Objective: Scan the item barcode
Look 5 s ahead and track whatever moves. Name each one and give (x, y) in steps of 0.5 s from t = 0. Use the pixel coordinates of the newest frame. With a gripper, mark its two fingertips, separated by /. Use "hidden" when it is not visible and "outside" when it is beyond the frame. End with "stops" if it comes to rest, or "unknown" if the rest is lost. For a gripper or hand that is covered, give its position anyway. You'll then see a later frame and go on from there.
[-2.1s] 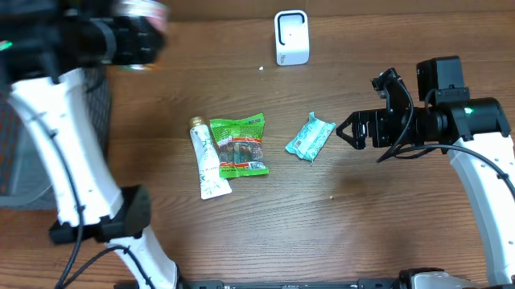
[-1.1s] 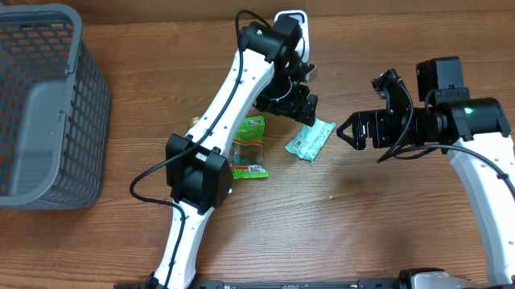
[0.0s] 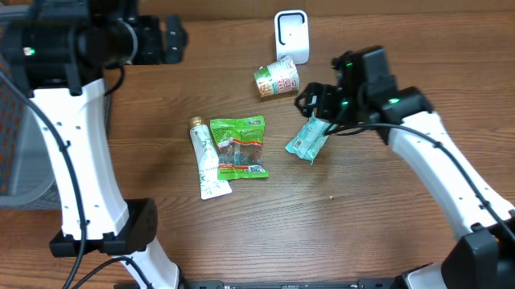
instant noodle cup: (278, 78) (278, 78) (278, 78) (279, 87) (282, 103) (283, 111) (293, 130) (292, 136) (289, 133) stops
teal wipes packet: (311, 138) (311, 138) (311, 138) (311, 138) (311, 138) (311, 140) (323, 154) (328, 161) stops
robot's left gripper: (128, 43)/(178, 38) (80, 64)/(128, 45) (75, 65)/(124, 46) stops
robot's right gripper: (295, 103)/(323, 111) (271, 83)/(300, 97) (255, 50)/(290, 56) (252, 76)/(283, 62) (271, 115)/(304, 105) (272, 124)/(302, 117) (284, 146)/(315, 140) (272, 141)/(306, 137) (265, 118)/(300, 114) (275, 119)/(308, 114) (298, 113)/(317, 118)

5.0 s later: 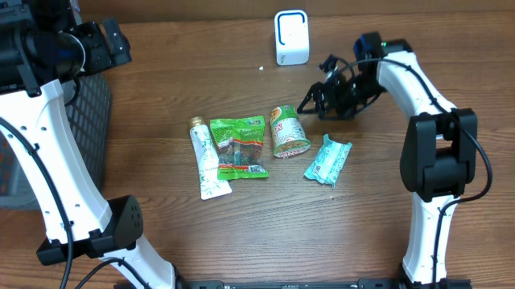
instant noodle cup: (289, 132) (286, 133) (273, 137) (262, 142) (260, 145) (263, 154) (272, 154) (286, 149) (290, 150) stops
green snack bag: (239, 147) (239, 147) (236, 148) (229, 150) (224, 152) (226, 153) stops
white tube with gold cap: (208, 160) (208, 160) (207, 160) (200, 162) (194, 164) stops
robot's right gripper: (298, 113)/(317, 118) (285, 126)/(298, 131) (276, 128)/(290, 135) (262, 135)/(274, 139) (270, 129)/(292, 134) (248, 144)/(274, 147) (257, 149)/(278, 152) (276, 139)/(301, 134) (272, 140)/(306, 130) (279, 103)/(317, 103) (283, 133)/(309, 138)

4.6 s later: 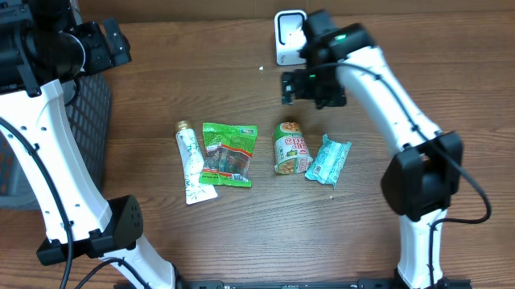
instant noodle cup: (292, 149) (291, 149) (291, 149) (301, 143) (294, 147) (298, 147) (300, 147) (301, 148) (304, 151) (299, 142) (304, 147)
robot's right gripper: (286, 104)/(322, 107) (281, 136)/(305, 142) (281, 144)/(298, 149) (291, 137)/(315, 138) (272, 150)/(304, 141) (268, 118)/(308, 114) (298, 108)/(330, 116) (289, 132)/(315, 139) (293, 140)/(310, 146) (287, 137)/(310, 137) (286, 145)/(313, 139)

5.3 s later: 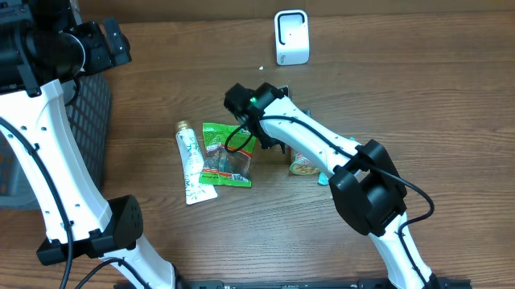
instant noodle cup: (307, 149) (308, 149) (309, 151) (310, 153) (307, 156) (305, 156) (311, 155) (317, 158) (295, 168) (281, 164) (273, 153)
teal wipes packet: (337, 161) (337, 161) (337, 161) (338, 161) (338, 161) (338, 161) (340, 161) (345, 161) stops
robot's right gripper: (280, 136)/(311, 129) (279, 126)/(316, 123) (295, 141)/(324, 141) (305, 137)/(312, 137) (303, 136)/(328, 133) (255, 152)/(289, 137) (286, 162)/(314, 148) (302, 156)/(327, 148) (285, 165)/(310, 156) (266, 146)/(284, 147) (269, 146)/(292, 145)

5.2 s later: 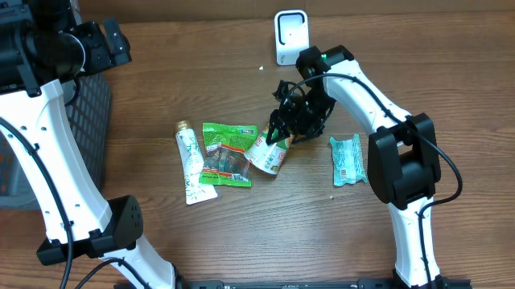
instant noodle cup: (270, 149) (271, 147) (272, 138) (273, 128) (276, 127) (278, 130) (278, 124) (287, 107) (329, 76) (325, 56) (309, 38)
robot's right gripper: (270, 143)/(291, 142) (268, 145)/(291, 139) (272, 154)/(299, 145) (257, 114)/(294, 112) (261, 124)/(290, 124) (267, 132)/(291, 130) (271, 119)/(286, 125) (290, 98)/(295, 111) (332, 68)/(330, 84) (337, 68)/(340, 78) (302, 43)/(324, 42)

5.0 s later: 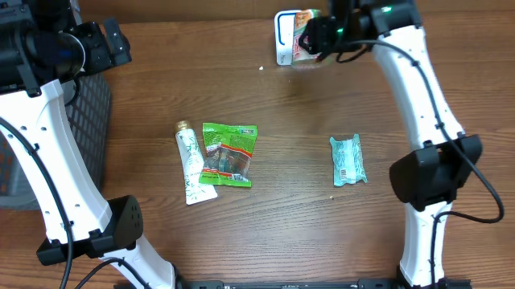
instant noodle cup: (309, 38) (310, 14) (306, 41) (303, 40) (300, 39) (299, 34) (299, 30) (302, 44) (341, 56) (409, 78) (428, 112)
robot's right gripper: (302, 43)/(324, 42) (298, 23)/(322, 19) (295, 46)/(316, 42) (292, 45)/(313, 42) (289, 41)/(311, 37) (288, 22)/(310, 18) (288, 38)/(309, 34) (292, 50)/(312, 46) (318, 43)/(342, 44) (415, 47)/(438, 60) (438, 122)/(459, 135)

